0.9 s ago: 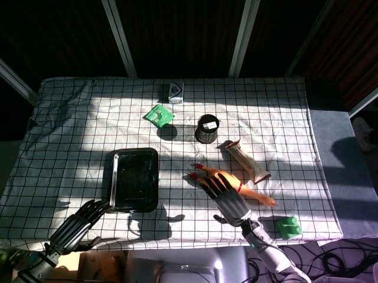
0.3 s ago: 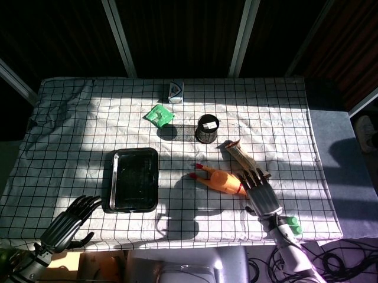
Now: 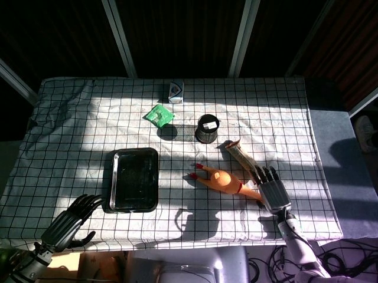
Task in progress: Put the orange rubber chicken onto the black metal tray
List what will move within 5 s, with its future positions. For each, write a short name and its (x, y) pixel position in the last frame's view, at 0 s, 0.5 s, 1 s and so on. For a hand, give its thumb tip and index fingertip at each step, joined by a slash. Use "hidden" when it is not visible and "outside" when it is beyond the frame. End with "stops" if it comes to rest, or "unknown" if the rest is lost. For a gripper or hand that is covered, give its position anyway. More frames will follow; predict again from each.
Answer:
orange rubber chicken: (230, 185) (230, 185) (229, 186) (221, 188) (216, 189) (194, 187) (162, 193) (154, 197) (153, 196) (155, 196) (158, 194)
left robot hand: (94, 232)/(103, 201) (94, 230)/(102, 199) (93, 230)/(101, 199) (92, 230)/(100, 198) (100, 230)/(110, 196) (124, 228)/(136, 189) (144, 218)/(153, 179) (149, 211)/(154, 184) (151, 206)/(152, 184) (151, 208)/(157, 178) (149, 207)/(154, 178)
right robot hand: (259, 202)/(251, 171) (248, 199)/(243, 170) (248, 199)/(245, 175) (241, 199)/(235, 184) (238, 198)/(232, 184) (219, 196)/(212, 182) (187, 199)/(177, 185) (179, 201)/(169, 187) (180, 201)/(170, 186) (183, 199)/(174, 184) (185, 197)/(177, 182)

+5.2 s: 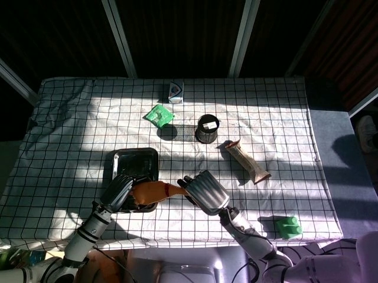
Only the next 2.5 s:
orange rubber chicken: (158, 192) (159, 193) (160, 187) (143, 183) (137, 183) (142, 176)
left robot hand: (148, 205)/(150, 179) (146, 205)/(151, 179) (139, 201)/(144, 159) (109, 190)/(108, 148) (106, 190)/(104, 148) (101, 190)/(100, 150)
right robot hand: (186, 196)/(178, 182) (187, 196)/(179, 182) (186, 195)/(179, 180) (169, 191)/(162, 176) (157, 193)/(149, 172) (165, 194)/(149, 166)

